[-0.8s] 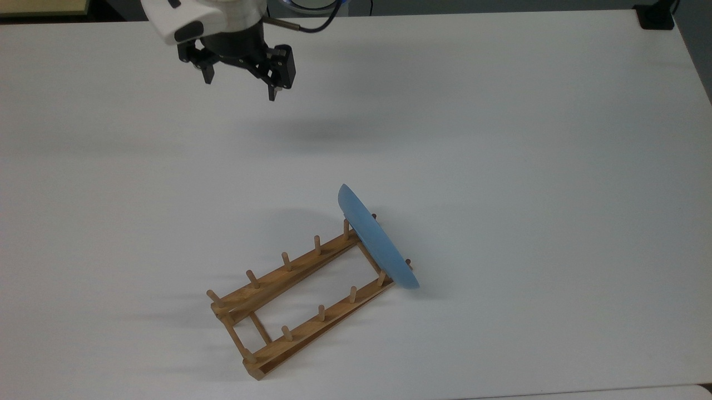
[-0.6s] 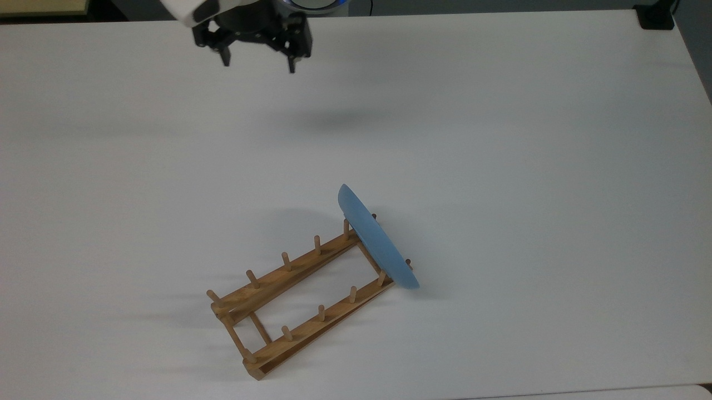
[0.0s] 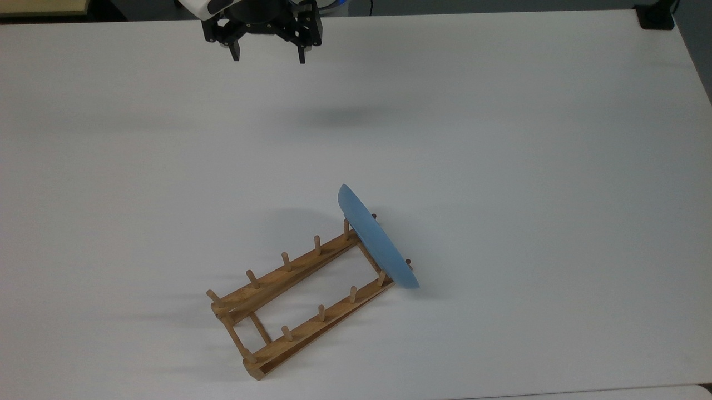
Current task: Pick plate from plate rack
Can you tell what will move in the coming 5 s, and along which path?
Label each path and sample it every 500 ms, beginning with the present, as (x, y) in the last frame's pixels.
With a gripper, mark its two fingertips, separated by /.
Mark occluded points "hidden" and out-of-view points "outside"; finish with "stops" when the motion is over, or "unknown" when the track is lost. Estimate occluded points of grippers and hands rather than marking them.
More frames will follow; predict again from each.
blue plate: (378, 237) (378, 237) (378, 237) (378, 237) (378, 237) (377, 237) (376, 238) (378, 241) (393, 232) (442, 204) (474, 159)
gripper: (240, 56)/(300, 59) (261, 107)/(325, 111) (307, 129)/(357, 138) (339, 181)/(378, 189) (342, 207)/(374, 216) (346, 215)/(362, 221) (351, 219)/(357, 221) (353, 219)/(357, 220) (353, 201)/(357, 203) (395, 172)/(400, 174) (417, 147)/(422, 147)

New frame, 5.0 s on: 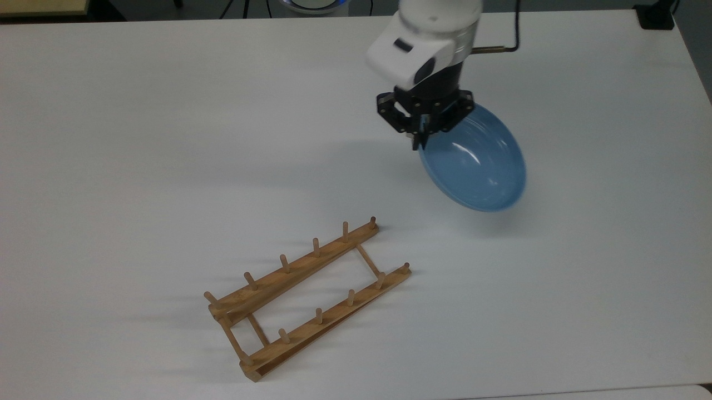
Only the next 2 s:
blue plate: (473, 157) (395, 148) (344, 146) (325, 153) (318, 157)
gripper: (414, 146)/(419, 146) (330, 147)/(334, 146) (295, 157)/(300, 156) (264, 154)/(300, 151) (284, 118)/(337, 119)

